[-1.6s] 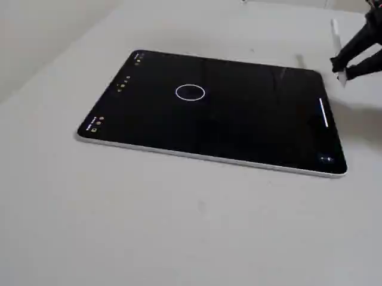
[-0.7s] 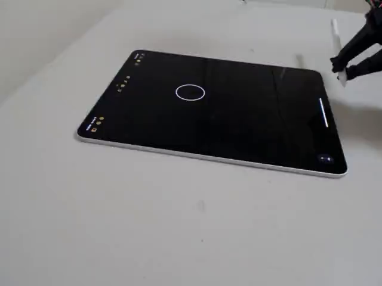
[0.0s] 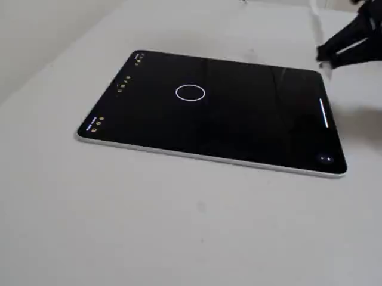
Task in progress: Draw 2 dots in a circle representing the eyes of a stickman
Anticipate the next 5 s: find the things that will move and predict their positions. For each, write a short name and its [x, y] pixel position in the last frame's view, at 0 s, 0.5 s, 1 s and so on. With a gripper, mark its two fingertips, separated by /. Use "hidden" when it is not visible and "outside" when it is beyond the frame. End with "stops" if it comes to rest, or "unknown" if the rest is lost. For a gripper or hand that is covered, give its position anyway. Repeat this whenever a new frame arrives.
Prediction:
white stylus: [321, 38] [252, 37] [205, 37] [193, 40] [181, 42] [174, 44] [174, 45] [174, 46] [175, 43] [176, 39] [176, 36]
black robot gripper: [319, 55]/[323, 64] [250, 55]/[253, 62] [204, 57]/[206, 62] [193, 62]/[196, 66] [182, 67]/[185, 70] [175, 71]/[178, 73] [174, 71]/[178, 74] [175, 72]/[178, 75] [176, 69]/[180, 72] [177, 65]/[181, 68] [178, 63]/[182, 66]

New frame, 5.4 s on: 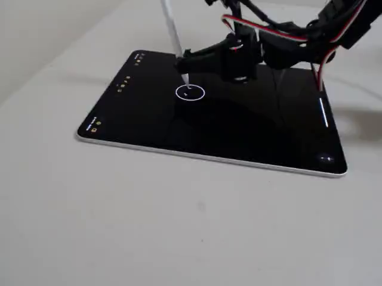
white stylus: [175, 39] [175, 39] [175, 39] [176, 37] [177, 33] hidden hidden [333, 31] [336, 55] [337, 58] [337, 58]
black robot gripper: [177, 65]/[181, 69] [177, 65]/[181, 69] [177, 65]/[181, 69] [177, 62]/[181, 66] [177, 58]/[180, 62] outside outside [334, 43]/[341, 55] [335, 68]/[342, 79] [335, 71]/[343, 82] [335, 71]/[343, 82]

